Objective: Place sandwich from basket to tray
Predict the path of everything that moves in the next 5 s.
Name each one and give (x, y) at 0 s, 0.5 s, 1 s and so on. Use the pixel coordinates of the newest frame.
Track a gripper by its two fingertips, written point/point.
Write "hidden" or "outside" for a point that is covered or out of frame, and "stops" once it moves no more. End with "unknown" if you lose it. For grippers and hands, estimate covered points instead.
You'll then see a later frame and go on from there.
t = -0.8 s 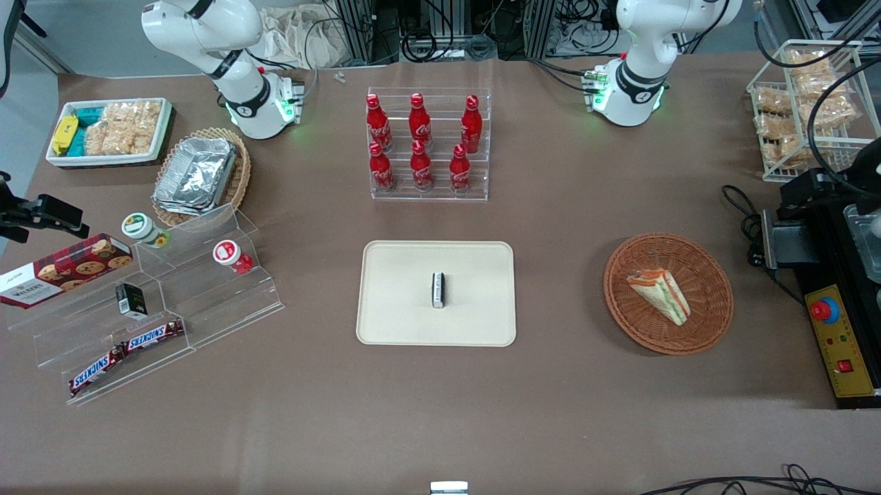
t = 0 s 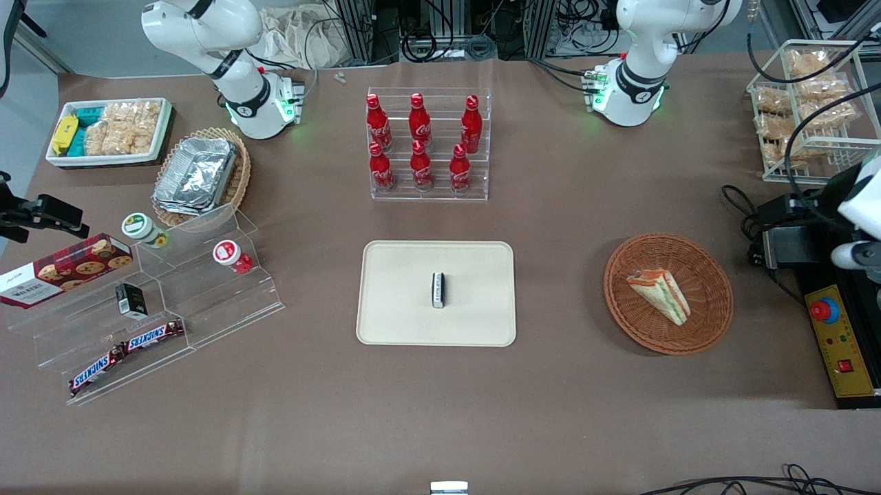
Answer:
wrapped triangular sandwich: (661, 294) (661, 294) (661, 294) (661, 294) (661, 294) (661, 281) (681, 262) (655, 256) hidden hidden hidden
gripper: (762, 234)/(824, 232) (699, 274)/(748, 266) (677, 306)/(714, 287) (662, 312)/(689, 288) (662, 312)/(680, 292) (668, 294)/(676, 286) (700, 276)/(709, 268) (650, 271)/(659, 267) (521, 283)/(528, 282) (496, 299)/(502, 299) (487, 299)/(511, 298)

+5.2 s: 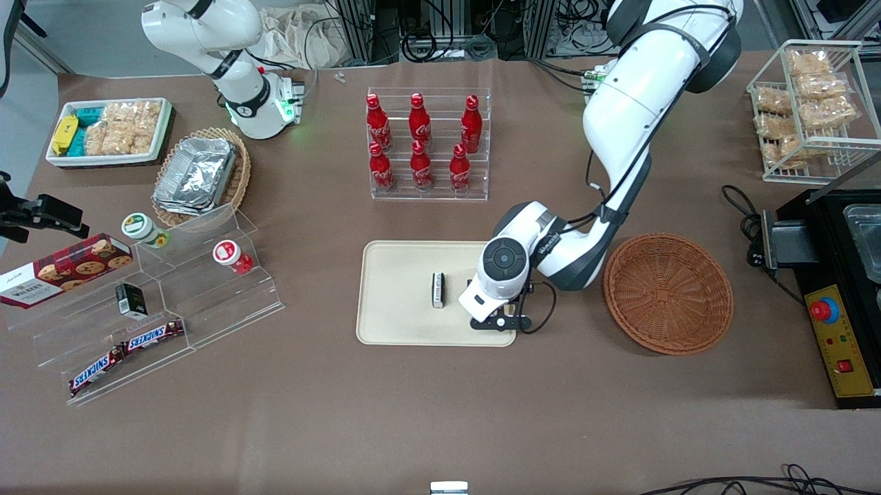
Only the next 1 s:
gripper: (485, 297)/(516, 297) (522, 306)/(564, 299) (648, 281)/(701, 278)

